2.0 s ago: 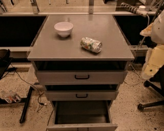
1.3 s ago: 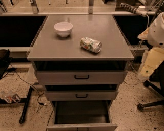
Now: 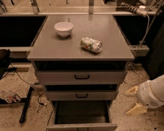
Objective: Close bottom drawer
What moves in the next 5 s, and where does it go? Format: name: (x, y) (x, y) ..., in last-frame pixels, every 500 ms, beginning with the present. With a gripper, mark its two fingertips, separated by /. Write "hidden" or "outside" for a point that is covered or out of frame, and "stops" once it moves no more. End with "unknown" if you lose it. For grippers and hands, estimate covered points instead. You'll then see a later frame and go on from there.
robot gripper with yellow fingers: (124, 94)/(125, 113) (122, 101)/(123, 114) (120, 107)/(121, 114) (118, 112)/(118, 115) (115, 115)/(115, 117) (113, 116)/(113, 118) (108, 117)/(108, 119) (106, 120)/(106, 122) (104, 122)/(104, 124) (104, 123)/(104, 125) (101, 127)/(101, 128)

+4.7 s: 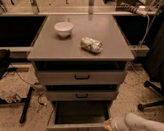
grey drawer with black handle: (82, 116) (82, 116) (82, 116) (82, 116) (82, 116) (82, 116) (82, 116) (82, 114) (82, 111) (82, 107) (82, 105)
robot gripper with yellow fingers: (103, 123)/(103, 125) (99, 128)/(100, 130) (98, 130)/(98, 130) (98, 130)/(98, 130) (98, 129)/(98, 130) (99, 129)/(99, 130) (100, 129)/(100, 130) (100, 127)/(99, 130) (102, 121)/(98, 130) (102, 115)/(96, 127) (99, 112)/(97, 118)

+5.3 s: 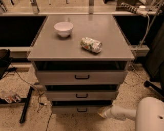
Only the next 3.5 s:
robot gripper with yellow fingers: (98, 110)/(98, 113) (100, 111)/(97, 119) (102, 111)/(97, 126) (101, 112)/(96, 129) (95, 113)/(91, 123) (95, 112)/(93, 116) (95, 110)/(92, 117) (95, 109)/(91, 121)

